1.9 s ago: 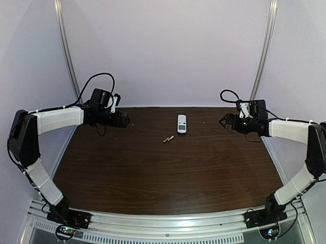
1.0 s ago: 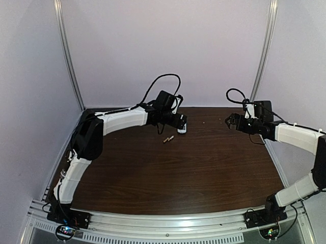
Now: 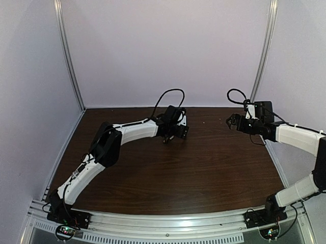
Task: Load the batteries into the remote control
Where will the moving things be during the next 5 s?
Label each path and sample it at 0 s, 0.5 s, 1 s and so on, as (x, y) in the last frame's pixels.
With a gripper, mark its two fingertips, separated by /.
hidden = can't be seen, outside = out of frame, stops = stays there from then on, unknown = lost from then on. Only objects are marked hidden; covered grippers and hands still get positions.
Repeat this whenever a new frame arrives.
white remote control: (182, 124) (182, 123) (182, 121) (184, 121) (184, 121) (183, 121) (184, 121) (182, 124) (188, 127) (181, 149) (179, 151)
robot's left gripper: (174, 127)/(187, 132) (176, 126)/(184, 129) (179, 125)/(184, 127) (175, 124)/(187, 128) (174, 125)/(185, 127) (175, 127)/(186, 130) (178, 127)/(185, 129) (176, 129)/(183, 132) (181, 130)/(188, 134) (168, 153)/(173, 158) (167, 151)/(171, 153)
robot's right gripper: (226, 121)/(241, 125) (228, 122)/(243, 127) (228, 122)/(244, 126) (229, 120)/(244, 124) (229, 121)/(244, 124) (228, 121)/(244, 125) (228, 121)/(244, 125) (229, 121)/(244, 125) (228, 120)/(243, 124) (219, 130)/(232, 128) (192, 154)/(204, 141)

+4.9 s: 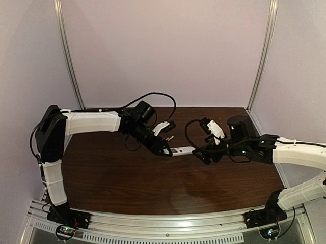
white remote control: (179, 151) (179, 150) hidden hidden hidden hidden (195, 129) (199, 112) (194, 112) (191, 123) (189, 135)
white battery cover: hidden hidden hidden hidden hidden hidden hidden (197, 123) (189, 123) (185, 132) (181, 141)
robot's left gripper: (167, 152)/(171, 155) (168, 151)/(171, 153) (169, 152)/(172, 153) (167, 154)/(170, 154) (169, 155)/(172, 155) (169, 152)/(173, 152) (139, 108)/(150, 109) (147, 120)/(158, 131) (174, 116)/(187, 130) (186, 119)/(194, 129) (180, 130)/(185, 140)
robot's right gripper: (193, 152)/(205, 140) (181, 159)/(190, 143) (177, 159)/(181, 147) (178, 160)/(181, 147) (175, 159)/(177, 149) (174, 157)/(175, 151) (186, 130)/(190, 125) (193, 104)/(198, 103) (191, 102)/(195, 103) (191, 103)/(194, 104) (193, 105)/(205, 109)

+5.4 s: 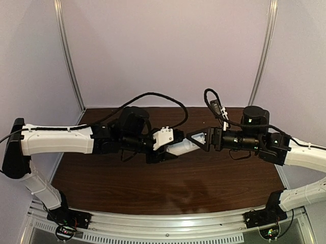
white remote control: (186, 144) (184, 150) (183, 153) (186, 148) (187, 144) (186, 144) (186, 144) (187, 143) (187, 144) (187, 145) (185, 148)
white battery cover: (177, 148) (175, 152) (173, 155) (176, 148) (177, 143) (176, 143) (176, 142) (177, 141) (178, 142) (178, 144) (176, 147)
robot's left gripper: (176, 145)/(177, 157) (173, 150)/(172, 163) (172, 151)/(171, 163) (165, 133)/(170, 157) (146, 129)/(156, 135) (156, 135)/(165, 139) (159, 137)/(167, 140) (162, 137)/(170, 140) (162, 139)/(170, 143) (158, 137)/(165, 144) (163, 144)/(165, 162)
robot's right gripper: (187, 136)/(197, 134) (187, 149)/(193, 149) (185, 155)/(189, 156) (191, 148)/(193, 149) (191, 145)/(192, 145) (189, 147)/(190, 147) (189, 146)/(190, 146) (189, 145)/(191, 146) (190, 147)/(191, 148) (191, 146)/(193, 147) (188, 149)/(190, 151)

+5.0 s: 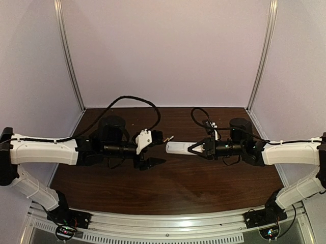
white remote control: (185, 148) (181, 151) (179, 152) (180, 154) (188, 156) (193, 157) (192, 158) (187, 158) (187, 150) (187, 142) (188, 134)
white battery cover: (176, 147) (172, 150) (170, 152) (165, 152) (149, 163) (139, 174) stops
robot's left gripper: (162, 143)/(165, 160) (164, 145)/(166, 162) (166, 147)/(167, 158) (164, 149)/(165, 156) (143, 156)/(143, 162) (137, 171)/(138, 178) (147, 148)/(150, 169) (174, 147)/(177, 168) (177, 156)/(178, 169) (177, 149)/(181, 159) (179, 138)/(186, 146)
robot's right gripper: (189, 149)/(190, 151) (184, 153)/(185, 154) (183, 154)/(184, 156) (184, 155)/(185, 156) (195, 155)/(197, 156) (197, 159)/(198, 159) (196, 159)/(198, 160) (192, 160)/(193, 161) (190, 160)/(191, 161) (191, 144)/(195, 149) (194, 130)/(200, 135)

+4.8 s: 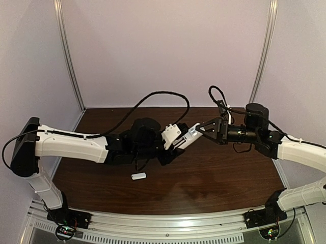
white remote control: (187, 137) (189, 130) (189, 131) (191, 134) (205, 142) (208, 144) (208, 145) (208, 146) (210, 144) (212, 141) (211, 138)
small gold battery: hidden hidden hidden hidden (166, 140) (166, 140) (166, 140) (163, 142) (156, 145) (154, 147) (156, 151)
small gold battery: hidden hidden hidden hidden (171, 138) (171, 138) (171, 138) (174, 139) (183, 141) (192, 143) (200, 145)
robot's left gripper: (178, 142)/(184, 151) (179, 137)/(187, 145) (180, 139)/(188, 146) (180, 138)/(192, 149) (150, 117)/(160, 122) (160, 137)/(165, 141) (164, 136)/(168, 140) (164, 141)/(166, 143) (150, 150)/(151, 151) (154, 143)/(155, 144) (154, 151)/(155, 152)
robot's right gripper: (196, 128)/(202, 133) (192, 129)/(196, 134) (189, 127)/(191, 130) (190, 129)/(191, 131) (207, 135)/(208, 137) (210, 138)/(211, 140) (210, 139)/(211, 141) (210, 139)/(211, 141) (210, 139)/(211, 141) (212, 140)/(215, 142) (212, 132)/(214, 134)

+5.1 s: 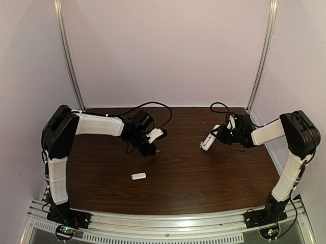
small gold battery: (156, 151) (163, 167) (166, 172) (165, 175) (165, 175) (165, 175) (165, 175) (166, 175) (167, 175) (166, 173) (165, 173)
robot's left gripper: (154, 153)/(155, 154) (161, 171)/(161, 172) (163, 174)/(162, 175) (166, 166)/(159, 179) (155, 130)/(165, 147) (151, 156)/(169, 153) (157, 172)/(167, 168) (161, 175)/(168, 172) (167, 174)/(168, 174) (166, 171)/(167, 171) (164, 171)/(169, 172)

